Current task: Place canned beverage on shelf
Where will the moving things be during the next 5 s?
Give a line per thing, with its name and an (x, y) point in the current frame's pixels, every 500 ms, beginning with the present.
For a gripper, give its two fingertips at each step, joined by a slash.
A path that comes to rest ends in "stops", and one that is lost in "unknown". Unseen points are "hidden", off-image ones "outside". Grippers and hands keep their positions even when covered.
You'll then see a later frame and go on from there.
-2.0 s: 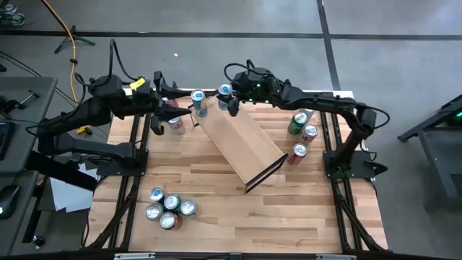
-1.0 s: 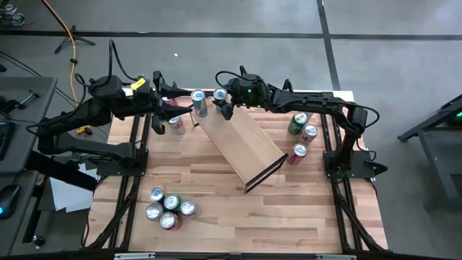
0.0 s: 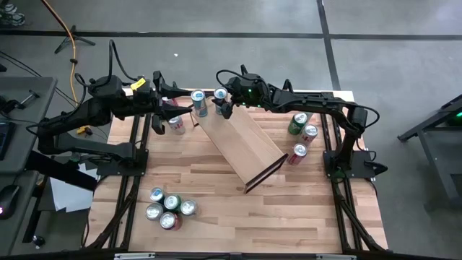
slim blue and silver can: (221, 101) (221, 101) (221, 101) (221, 101) (221, 101) (221, 101) (221, 101) (220, 101) (215, 99) stops
robot's left gripper: (190, 93)/(190, 103) (190, 93)/(190, 103) (190, 93)/(190, 103) (190, 93)/(191, 103) (191, 92)/(192, 102) (194, 115)/(194, 115) (183, 108)/(183, 108) stops
robot's right gripper: (213, 100)/(219, 90) (213, 100)/(219, 90) (212, 102)/(220, 89) (219, 96)/(227, 81) (234, 100)/(242, 85) (243, 107)/(248, 96) (237, 103)/(237, 102) (229, 104)/(229, 104) (222, 102)/(222, 102) stops

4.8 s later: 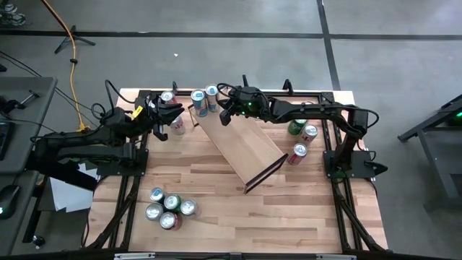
robot's left gripper: (183, 105)/(183, 105) (183, 105)/(183, 105) (183, 105)/(183, 105) (182, 104)/(182, 104) (186, 114)/(186, 114) (193, 120)/(193, 120) (186, 116)/(186, 116) (182, 149)/(182, 149) (157, 179)/(157, 183) (156, 181)/(157, 195) (156, 182)/(159, 196)
robot's right gripper: (218, 102)/(218, 102) (221, 98)/(221, 98) (219, 99)/(219, 99) (230, 94)/(230, 94) (243, 103)/(243, 103) (252, 116)/(252, 116) (260, 120)/(260, 120) stops

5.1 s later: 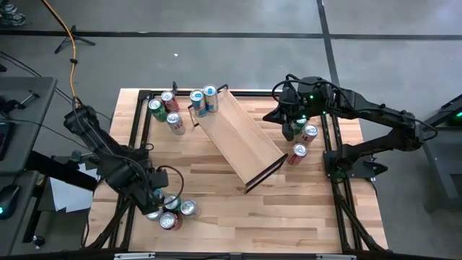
slim blue and silver can: (161, 197) (162, 197) (163, 198) (161, 195) (162, 184) (175, 169) (197, 158) (219, 146) (223, 141) (224, 138) (229, 136)
robot's left gripper: (156, 182)/(158, 197) (155, 186)/(158, 199) (157, 186)/(160, 197) (157, 188)/(158, 194) (152, 177)/(153, 182) (164, 150)/(165, 155) (184, 134)/(184, 142) (213, 139)/(210, 147) (218, 137)/(216, 143) (221, 130)/(219, 137) (222, 129)/(219, 137)
robot's right gripper: (263, 119)/(263, 119) (263, 119)/(263, 119) (263, 119)/(263, 119) (263, 118)/(263, 118) (262, 115)/(262, 115) (258, 108)/(258, 108) (241, 134)/(237, 123) (234, 142)/(227, 130) (229, 152)/(222, 139) (227, 154)/(220, 140) (226, 152)/(222, 144)

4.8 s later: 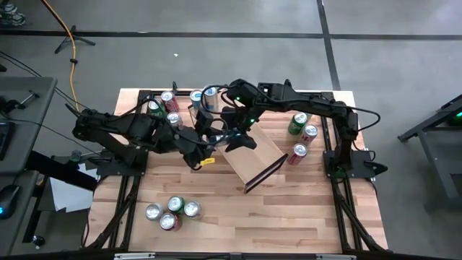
slim blue and silver can: (224, 137) (237, 134) (250, 134) (269, 142) (252, 119) (243, 120) (236, 119) (229, 119) (225, 121) (233, 127) (235, 124)
robot's left gripper: (222, 130)/(219, 136) (218, 128)/(216, 139) (200, 135)/(201, 146) (210, 136)/(212, 145) (218, 116)/(221, 124) (232, 113)/(234, 121) (245, 112)/(247, 121) (244, 107)/(245, 112) (228, 114)/(229, 120) (242, 118)/(243, 124) (235, 111)/(238, 116)
robot's right gripper: (227, 153)/(220, 141) (231, 148)/(227, 140) (255, 145)/(251, 138) (270, 154)/(268, 147) (244, 130)/(244, 122) (234, 128)/(234, 121) (233, 130)/(234, 121) (234, 133)/(235, 119) (245, 130)/(245, 116) (243, 125)/(245, 111) (244, 126)/(245, 111)

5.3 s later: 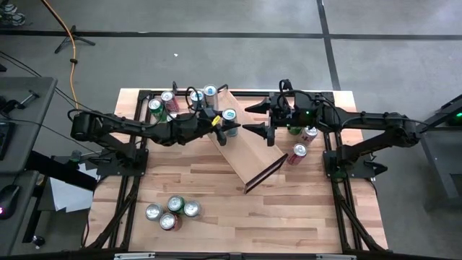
slim blue and silver can: (230, 122) (229, 121) (229, 121) (229, 121) (229, 121) (229, 120) (228, 112) (228, 101) (226, 99) stops
robot's left gripper: (232, 113)/(235, 117) (229, 110)/(235, 119) (229, 104)/(235, 115) (193, 93)/(198, 104) (178, 91)/(179, 91) stops
robot's right gripper: (244, 125)/(245, 110) (243, 123)/(245, 109) (243, 124)/(245, 109) (242, 137)/(245, 126) (233, 139)/(233, 139) (229, 128)/(229, 128) (226, 119)/(226, 119) (228, 106)/(228, 106) (237, 104)/(237, 104) (230, 106)/(230, 106) (226, 109)/(226, 109)

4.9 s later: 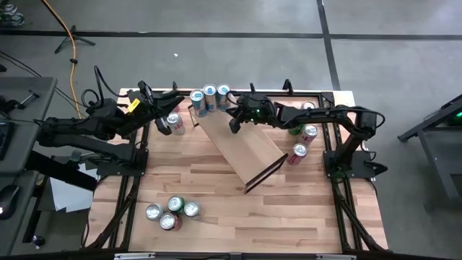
robot's left gripper: (180, 92)/(180, 92) (180, 92)/(180, 92) (180, 92)/(180, 92) (180, 91)/(180, 91) (180, 91)/(180, 91) (185, 101)/(185, 101) (192, 112)/(192, 112) (193, 114)/(193, 114) (193, 115)/(193, 115) (193, 114)/(193, 115) (190, 111)/(191, 113)
robot's right gripper: (226, 110)/(226, 110) (225, 105)/(225, 105) (224, 104)/(224, 104) (230, 98)/(230, 98) (226, 99)/(226, 99) (255, 102)/(255, 102) (274, 112)/(274, 112) (263, 131)/(263, 131) (272, 125)/(272, 125) (272, 123)/(272, 123) (288, 131)/(294, 121)

